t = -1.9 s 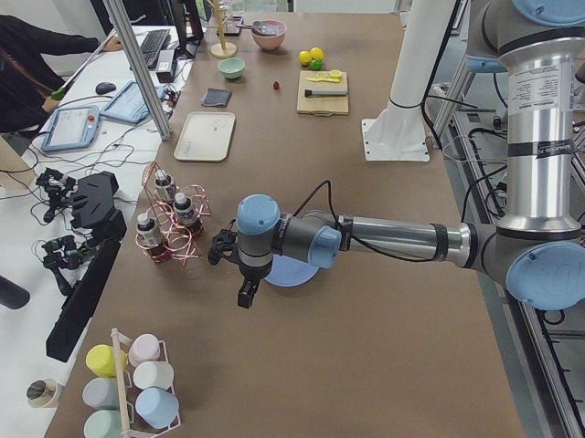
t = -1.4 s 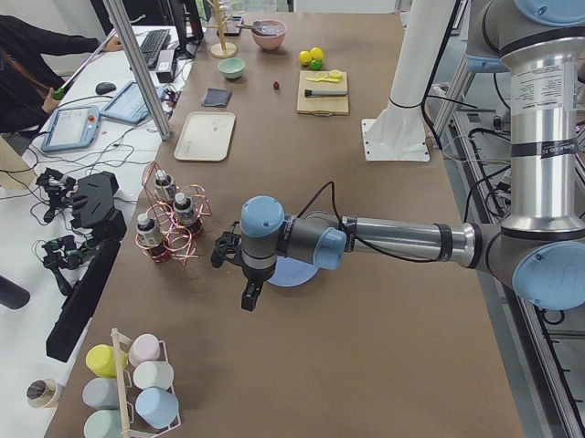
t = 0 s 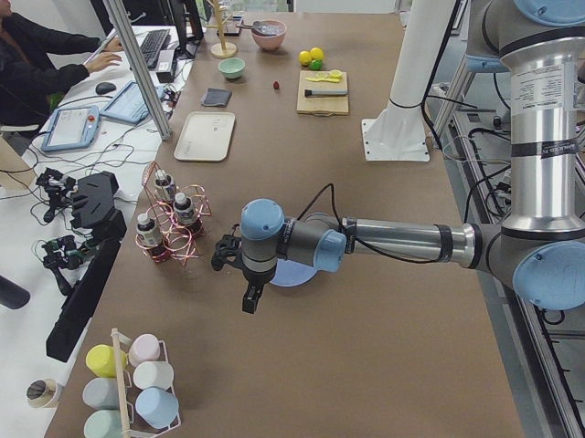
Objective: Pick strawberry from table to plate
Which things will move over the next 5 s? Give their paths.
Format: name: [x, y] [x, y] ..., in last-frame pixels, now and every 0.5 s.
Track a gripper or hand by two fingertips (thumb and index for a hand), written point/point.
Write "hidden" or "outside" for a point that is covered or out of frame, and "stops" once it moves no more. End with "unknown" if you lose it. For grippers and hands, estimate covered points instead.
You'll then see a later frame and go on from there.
blue plate: [288, 256] [288, 256] [288, 256] [288, 256] [288, 256] [288, 256] [288, 256] [288, 255] [287, 241] [287, 228] [284, 180]
human hand on the left: [116, 64]/[122, 58] [116, 52]/[122, 49] [115, 41]/[122, 40] [70, 72]/[81, 78] [54, 88]/[65, 94] [54, 90]/[63, 95] [55, 92]/[61, 96] [55, 92]/[61, 96] [53, 91]/[61, 95] stops
robot's left gripper: [252, 308]/[264, 279] [253, 298]/[265, 269] [243, 286]/[256, 257] [241, 289]/[252, 260] [253, 290]/[262, 262] [266, 296]/[274, 269] [270, 293]/[277, 269] [271, 293]/[278, 273] [274, 282]/[276, 278] [280, 261]/[280, 259] [272, 208]/[272, 206]
robot's right gripper: [291, 4]/outside [290, 4]/outside [289, 4]/outside [283, 9]/[286, 1] [279, 23]/[282, 16] [277, 34]/[281, 27] [276, 42]/[281, 35] [276, 45]/[281, 38] [276, 46]/[281, 39] [277, 51]/[281, 44] [278, 60]/[281, 53]

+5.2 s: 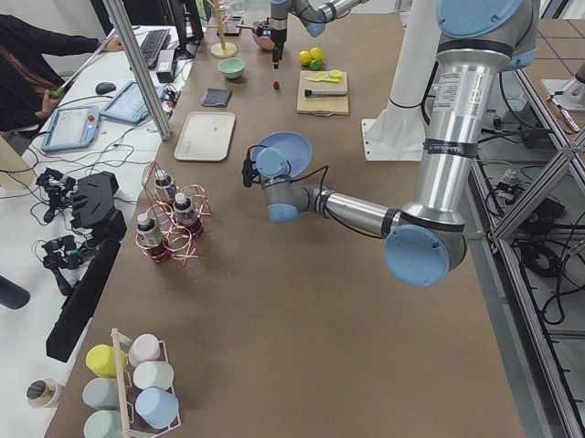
blue plate: [282, 155] [292, 129] [298, 124] [306, 126] [309, 130] [309, 134] stops
red strawberry: [276, 85] [276, 85] [276, 85] [276, 85] [276, 85] [276, 85] [276, 85] [274, 83] [272, 81] [282, 93] [296, 110]
robot's left gripper: [278, 184]/[278, 183] [290, 151]/[290, 150] [294, 145]/[294, 144] [305, 147]/[305, 146] [309, 149]/[309, 148] [307, 151]/[308, 141] [305, 154]/[306, 134] [305, 153]/[306, 133] [294, 158]/[295, 138] [263, 173]/[273, 155] [243, 188]/[253, 167]
robot's right gripper: [277, 69]/[281, 60] [276, 80]/[279, 71] [274, 87]/[278, 78] [275, 89]/[278, 80] [277, 93]/[281, 84] [276, 89]/[278, 83] [274, 87]/[275, 84] [266, 81]/[268, 78] [266, 79]/[268, 76] [278, 95]/[280, 92] [300, 117]/[302, 114]

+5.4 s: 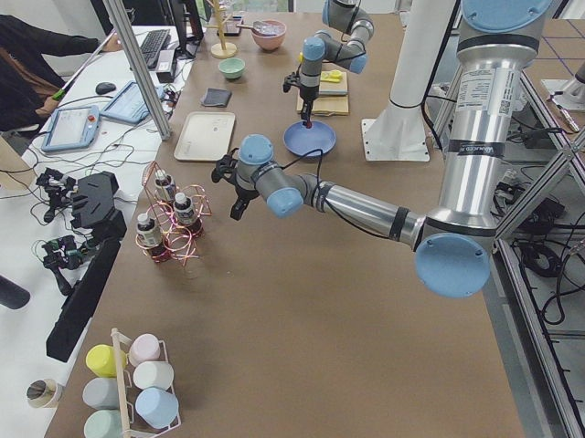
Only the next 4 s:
red strawberry: [306, 123] [307, 130] [309, 137] stops
robot's left gripper: [238, 218]/[251, 197] [239, 240]/[253, 218] [238, 242]/[252, 220] [237, 241]/[251, 219] [228, 258]/[244, 235] [219, 297]/[241, 273] [237, 316]/[258, 289] stops
robot's right gripper: [305, 126]/[307, 122] [302, 134]/[303, 130] [305, 140]/[307, 136] [301, 133]/[305, 123] [287, 86]/[291, 74] [283, 36]/[282, 25] [287, 7]/outside [290, 2]/outside [290, 2]/outside

